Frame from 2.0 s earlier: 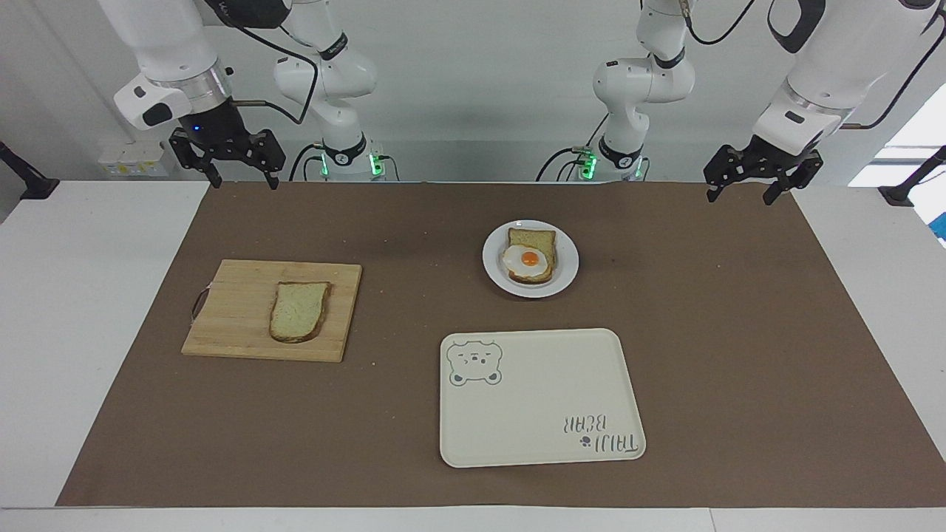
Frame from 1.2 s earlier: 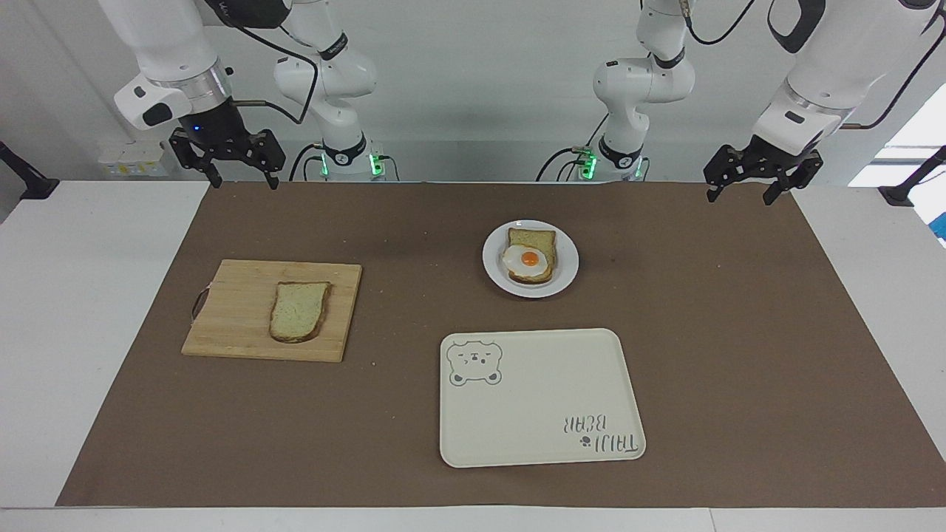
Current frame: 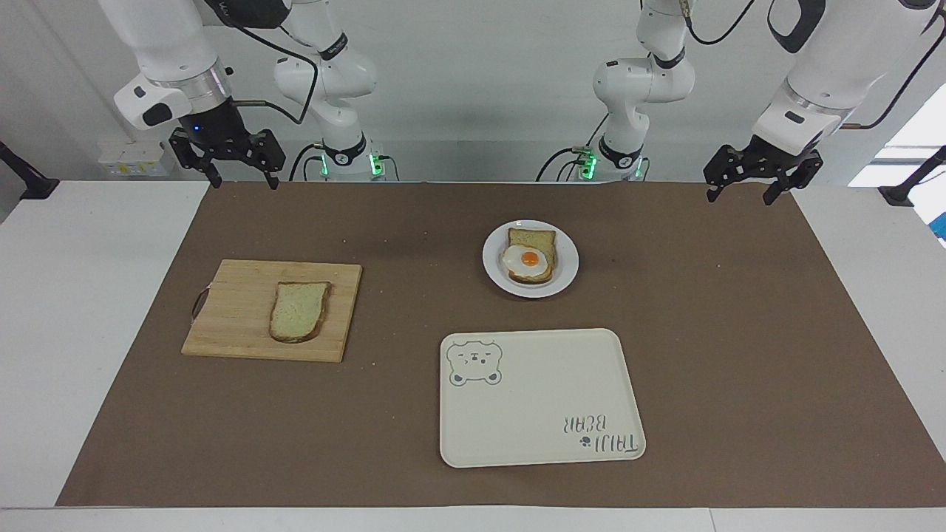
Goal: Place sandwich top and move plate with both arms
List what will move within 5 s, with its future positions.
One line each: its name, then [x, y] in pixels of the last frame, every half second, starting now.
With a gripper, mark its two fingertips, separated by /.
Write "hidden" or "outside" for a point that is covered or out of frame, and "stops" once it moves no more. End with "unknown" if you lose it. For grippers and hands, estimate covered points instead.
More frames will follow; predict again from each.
robot's right gripper: [220, 184]/[273, 185] [220, 184]/[273, 185] [220, 184]/[273, 185] [220, 188]/[273, 189] [232, 218]/[282, 216] [239, 269]/[286, 264] [241, 312]/[285, 304] [251, 327]/[291, 319] [259, 326]/[291, 319] [273, 325]/[283, 323] [272, 328]/[277, 327]

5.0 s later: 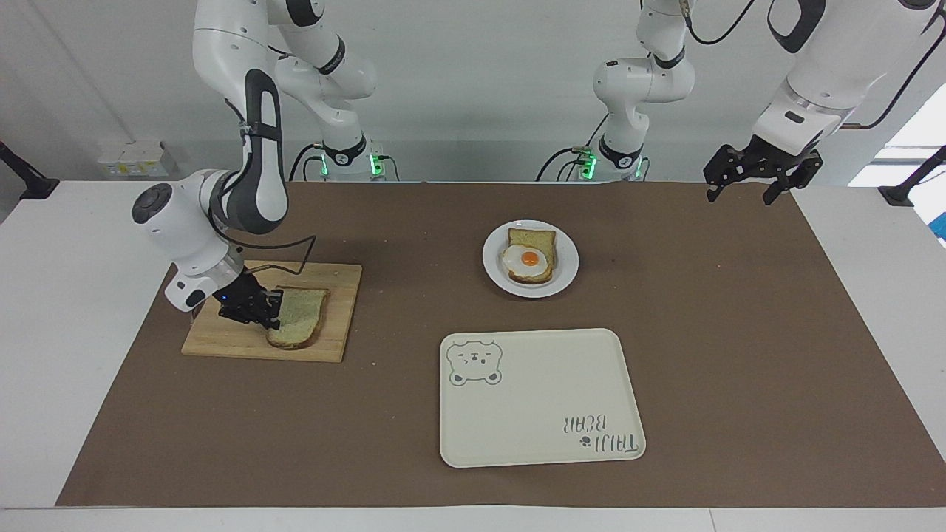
plain bread slice: [296, 316] [304, 291] [336, 268] [391, 250] [454, 235] [511, 240] [535, 251] stops
robot's left gripper: [713, 197]/[766, 199] [713, 197]/[766, 199] [713, 197]/[766, 199] [713, 197]/[766, 199] [713, 197]/[766, 199] [713, 197]/[766, 199] [713, 197]/[766, 199] [713, 197]/[766, 199] [697, 197]/[748, 201] [658, 206]/[703, 215] [615, 224]/[655, 237]
robot's right gripper: [272, 328]/[276, 327] [278, 302]/[282, 301] [310, 280]/[314, 279] [367, 260]/[371, 259] [434, 244]/[438, 243] [493, 251]/[497, 250] [520, 262]/[524, 261] [516, 265]/[520, 264] [509, 268]/[521, 264] [480, 280]/[518, 267] [414, 275]/[459, 267]

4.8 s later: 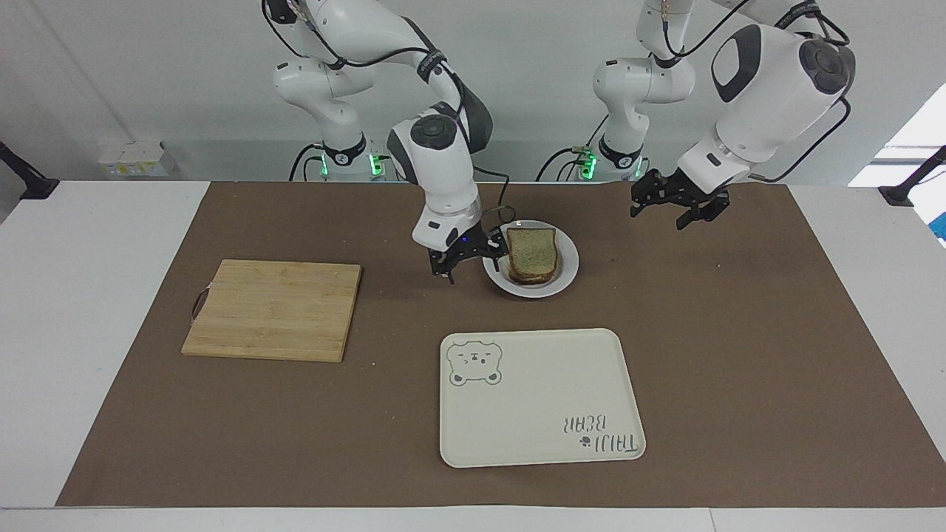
robot's left gripper: [634, 214]/[677, 226] [601, 233]/[640, 247] [586, 251]/[620, 265] [571, 256]/[604, 270] [561, 255]/[590, 268] [560, 256]/[580, 265] [557, 259]/[572, 266] [553, 260]/[558, 262] [548, 252]/[550, 254] [550, 247]/[551, 249] [556, 248]/[557, 249]
robot's right gripper: [452, 281]/[493, 269] [391, 266]/[438, 260] [342, 236]/[393, 233] [311, 217]/[364, 217] [271, 192]/[323, 197] [223, 178]/[270, 189] [183, 175]/[231, 184] [206, 178]/[257, 180] [224, 175]/[275, 178] [215, 175]/[264, 179] [214, 175]/[264, 179]

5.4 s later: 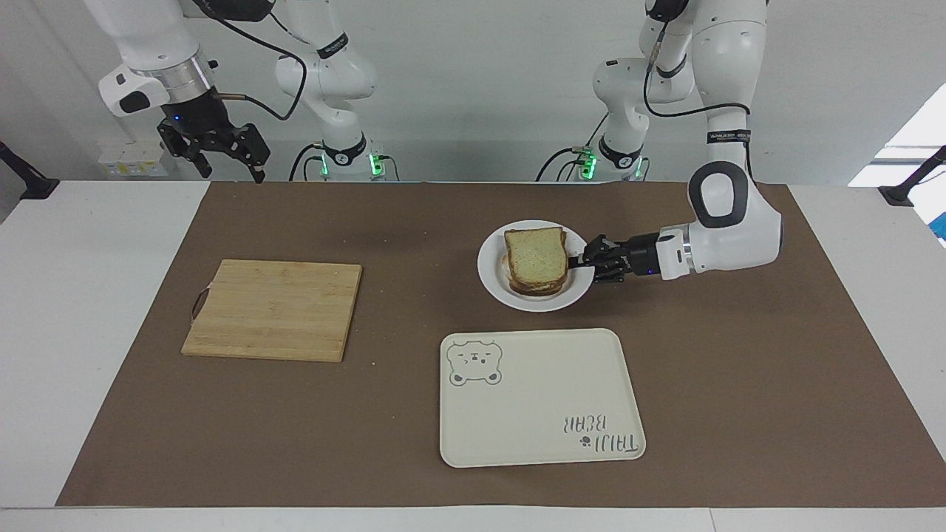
plain bread slice: [535, 257] [536, 288] [535, 328] [535, 351] [533, 360] [531, 371] stops
round white plate: [535, 266] [536, 297] [535, 337] [536, 359] [535, 367] [533, 377] stops
toast slice with fried egg: [537, 263] [536, 294] [535, 334] [536, 356] [533, 364] [531, 374] stops
robot's left gripper: [569, 265]/[570, 267] [572, 294]/[573, 295] [571, 335]/[572, 337] [571, 352]/[572, 354] [571, 362]/[573, 363] [576, 370]/[581, 373] [598, 359]/[631, 377] [650, 330]/[695, 349] [703, 291]/[754, 298] [723, 252]/[774, 250] [713, 218]/[763, 218]

